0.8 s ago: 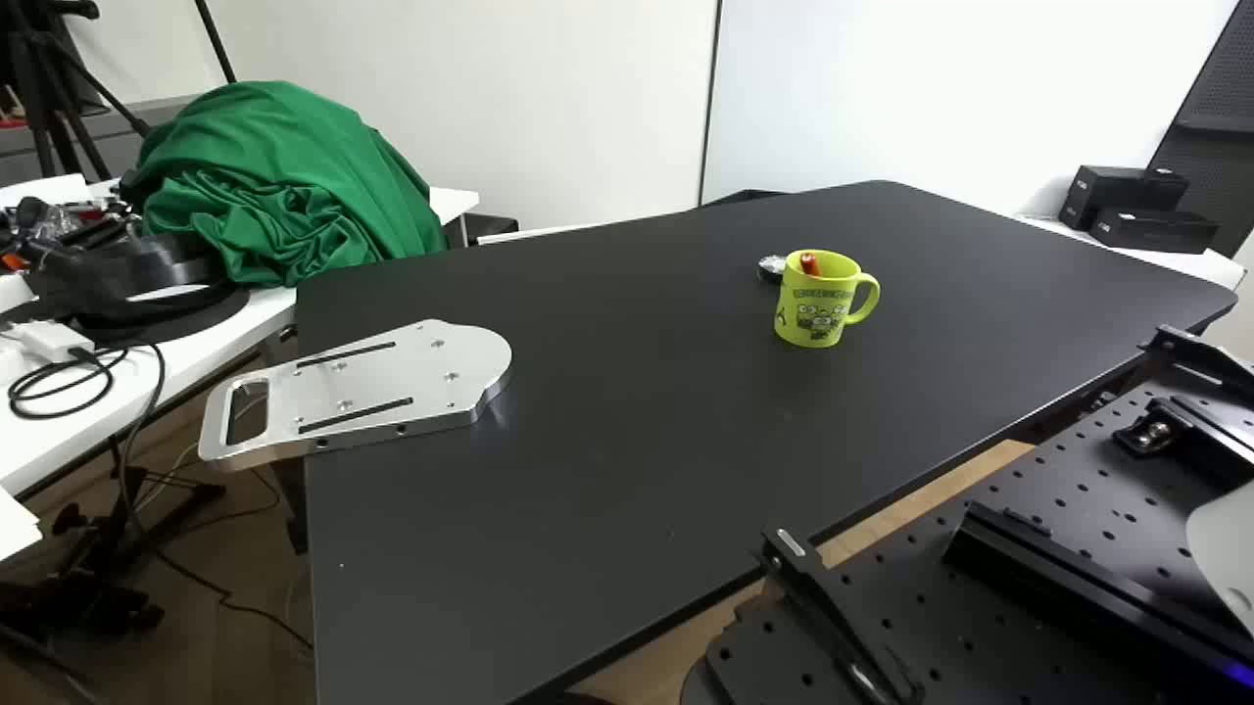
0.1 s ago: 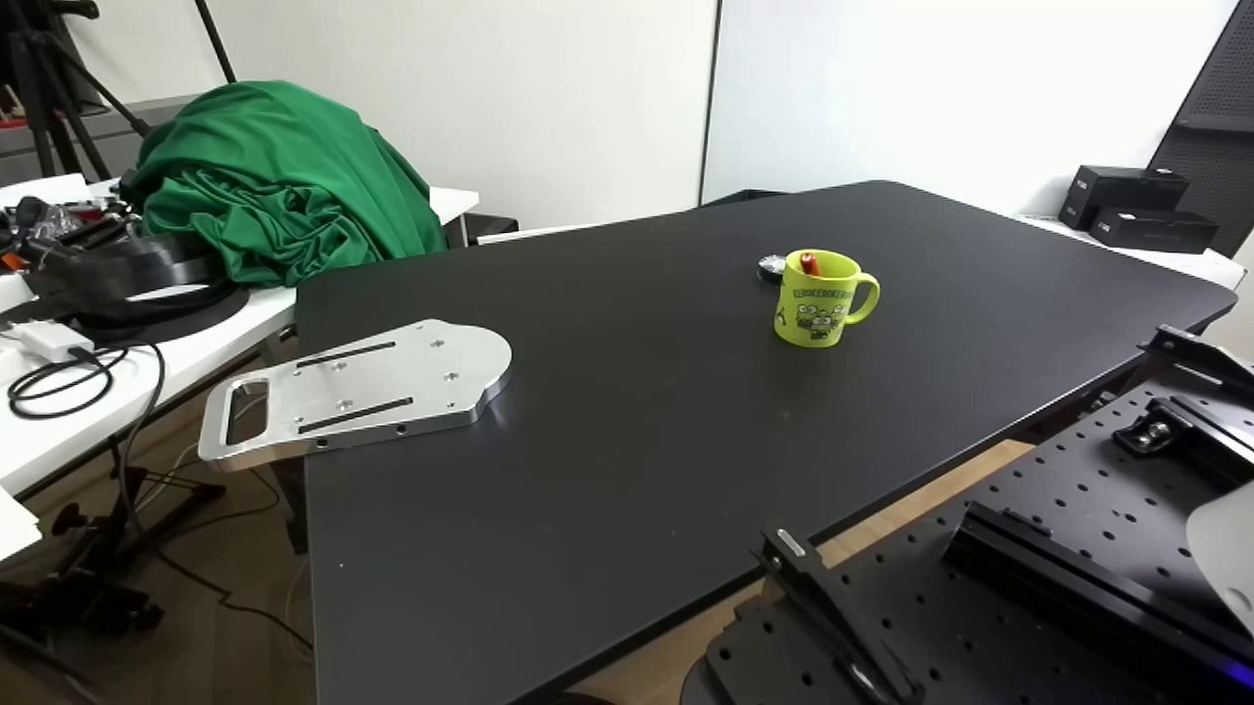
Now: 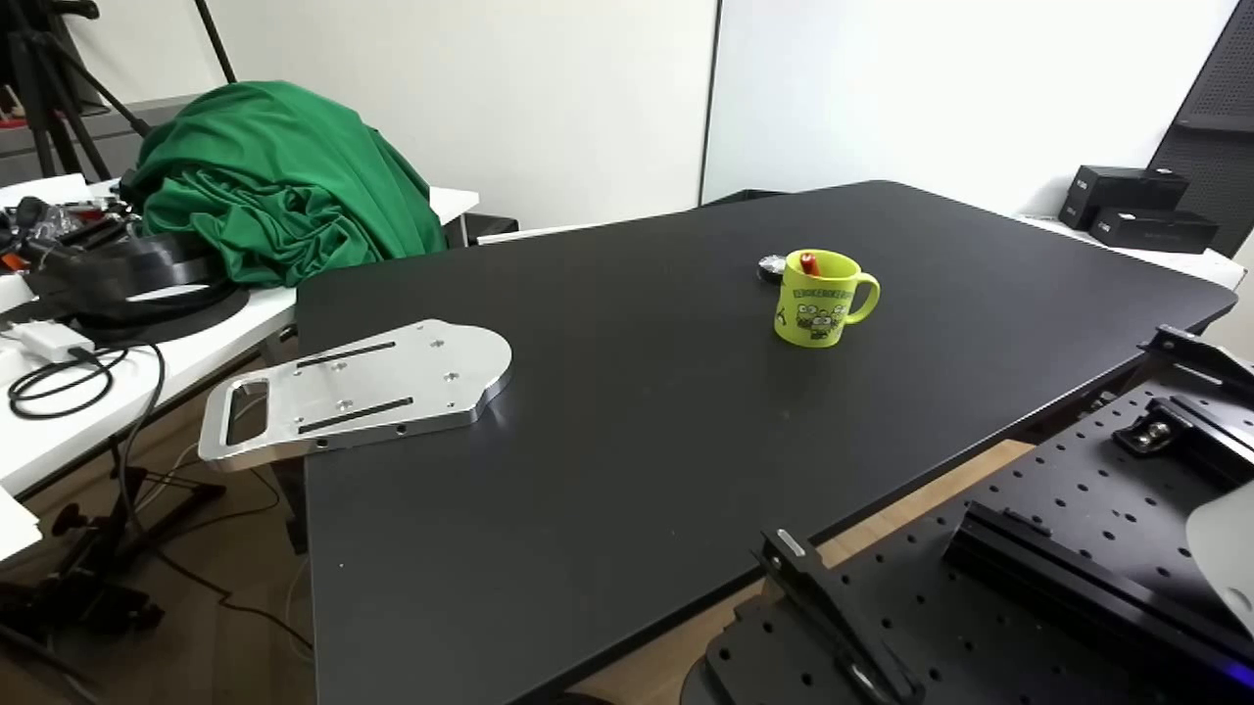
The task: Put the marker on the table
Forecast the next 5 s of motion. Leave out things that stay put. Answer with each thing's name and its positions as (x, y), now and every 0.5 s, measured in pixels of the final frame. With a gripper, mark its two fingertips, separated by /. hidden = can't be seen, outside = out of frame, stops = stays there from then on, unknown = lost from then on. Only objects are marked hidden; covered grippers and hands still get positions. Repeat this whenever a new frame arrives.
gripper: outside (898, 0)/(827, 1) (840, 101)/(768, 110) (822, 140)/(744, 153) (827, 152)/(747, 161) (828, 165)/(749, 175) (841, 222)/(765, 231) (841, 254)/(765, 263) (822, 268)/(771, 273) (797, 269)/(785, 270) (810, 254)/(775, 257)

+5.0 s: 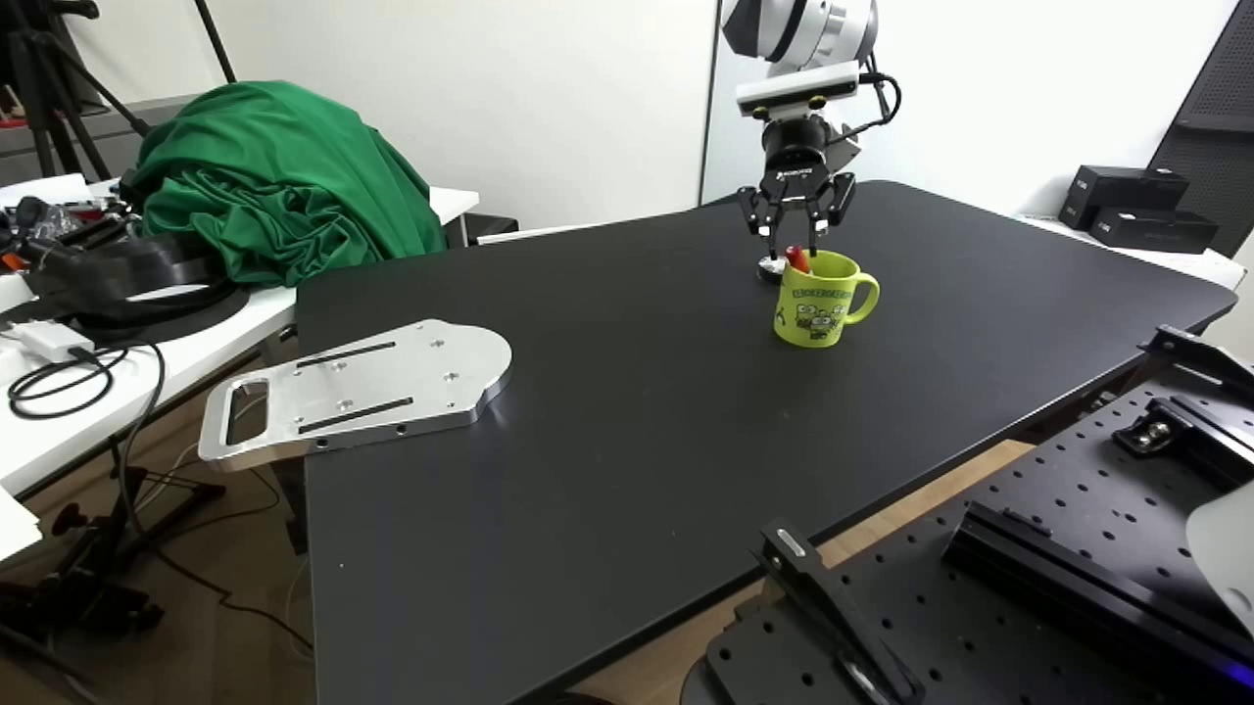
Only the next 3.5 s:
marker with red cap: (811, 286) (810, 278) (809, 270) (827, 237) (845, 203) (863, 175) (874, 214) (884, 245)
gripper: (810, 254)/(775, 257) (805, 248)/(788, 250) (803, 235)/(786, 236) (790, 145)/(771, 145) (812, 114)/(795, 113) (860, 157)/(848, 153) (868, 242)/(858, 238) (840, 204)/(810, 194)

